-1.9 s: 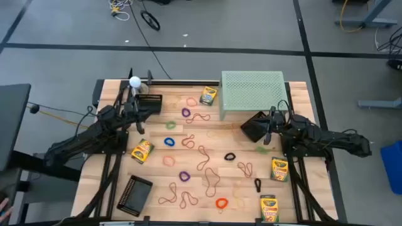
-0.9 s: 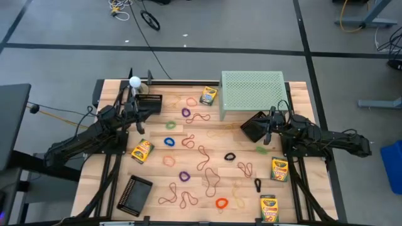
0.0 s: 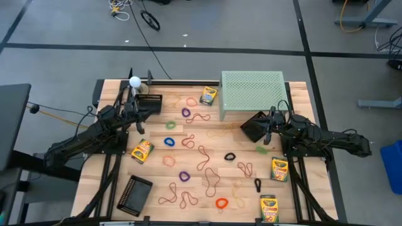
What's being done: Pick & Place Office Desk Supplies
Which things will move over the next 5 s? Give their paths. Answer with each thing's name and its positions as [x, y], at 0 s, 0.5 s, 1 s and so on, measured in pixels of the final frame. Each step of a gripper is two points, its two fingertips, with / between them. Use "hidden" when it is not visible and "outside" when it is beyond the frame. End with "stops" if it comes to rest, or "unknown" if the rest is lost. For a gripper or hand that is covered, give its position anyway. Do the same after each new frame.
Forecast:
black plastic basket: [258, 126] [258, 126] [258, 126] [258, 126] [258, 126] [258, 126] [258, 126] [257, 127] [252, 133] [250, 136] [249, 137]
robot's right gripper: [251, 121]/[251, 120] [251, 121]/[251, 119] [254, 118]/[254, 117] [252, 122]/[252, 122] [237, 136]/[237, 136] [244, 140]/[246, 139] [243, 137]/[249, 134] [246, 138]/[250, 136] [245, 147]/[246, 146] [251, 153]/[251, 149] [242, 157]/[245, 150]

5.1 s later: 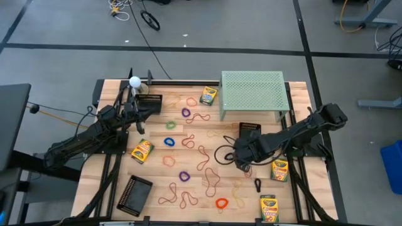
black plastic basket: [249, 137] [249, 137] [249, 137] [250, 138] [252, 126] [256, 105] [263, 86] [279, 88] [280, 89] [279, 87] [278, 85]
robot's right gripper: [242, 155]/[245, 149] [243, 155]/[244, 152] [247, 156]/[249, 150] [250, 153]/[251, 151] [247, 155]/[247, 155] [250, 131]/[250, 131] [268, 103]/[268, 102] [282, 103]/[282, 103] [283, 102]/[283, 102] [284, 101]/[284, 100] [283, 99]/[283, 97]

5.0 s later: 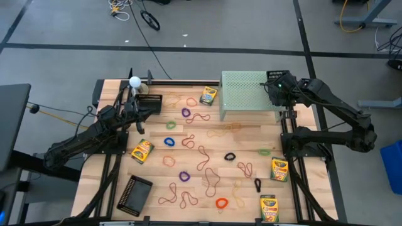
robot's right gripper: [283, 99]/[283, 97] [283, 100]/[283, 98] [283, 100]/[283, 98] [283, 100]/[283, 98] [283, 100]/[283, 95] [285, 96]/[286, 91] [275, 100]/[276, 98] [243, 119]/[243, 119] [232, 136]/[232, 136] [229, 143]/[229, 143] [228, 142]/[228, 141]

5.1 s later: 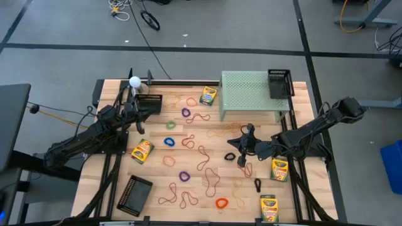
black plastic basket: [148, 104] [148, 104] [148, 104] [148, 104] [148, 104] [163, 114] [188, 131] [206, 139] [217, 143] stops
robot's left gripper: [155, 109]/[155, 109] [154, 105]/[154, 105] [153, 104]/[153, 104] [156, 106]/[159, 108] [158, 108]/[164, 111] [166, 115]/[166, 115] [187, 144]/[187, 144] [209, 154]/[209, 154] [213, 153]/[213, 157] [203, 151]/[203, 154] [185, 149]/[184, 149]
robot's right gripper: [228, 142]/[228, 141] [225, 151]/[225, 150] [218, 146]/[218, 145] [218, 144]/[218, 144] [217, 145]/[217, 145] [217, 146]/[217, 146] [221, 156]/[221, 156] [234, 164]/[234, 163] [234, 163]/[234, 162] [229, 158]/[230, 157] [219, 156]/[219, 156]

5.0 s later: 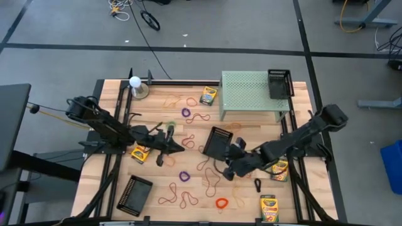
black plastic basket: [218, 143] [218, 143] [218, 144] [220, 141] [225, 125] [233, 106] [250, 89] [255, 87] stops
robot's right gripper: [219, 156]/[219, 156] [212, 158]/[214, 154] [213, 160]/[215, 156] [215, 160]/[215, 159] [229, 137]/[229, 136] [233, 124]/[233, 124] [253, 101]/[253, 100] [258, 98]/[258, 98] [259, 99]/[259, 98] [260, 99]/[260, 97] [261, 98]/[261, 94]

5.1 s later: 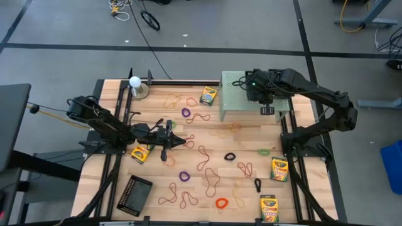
robot's left gripper: [186, 141]/[186, 142] [186, 141]/[186, 142] [186, 141]/[186, 142] [186, 141]/[186, 142] [186, 141]/[186, 142] [186, 141]/[186, 142] [188, 140]/[187, 141] [189, 139]/[189, 140] [188, 156]/[188, 156] [158, 166]/[158, 169] [140, 173]/[139, 182]
robot's right gripper: [261, 97]/[261, 94] [264, 86]/[264, 86] [260, 81]/[261, 81] [265, 79]/[265, 79] [266, 79]/[266, 79] [261, 81]/[261, 81] [240, 115]/[240, 115] [227, 129]/[227, 129] stops

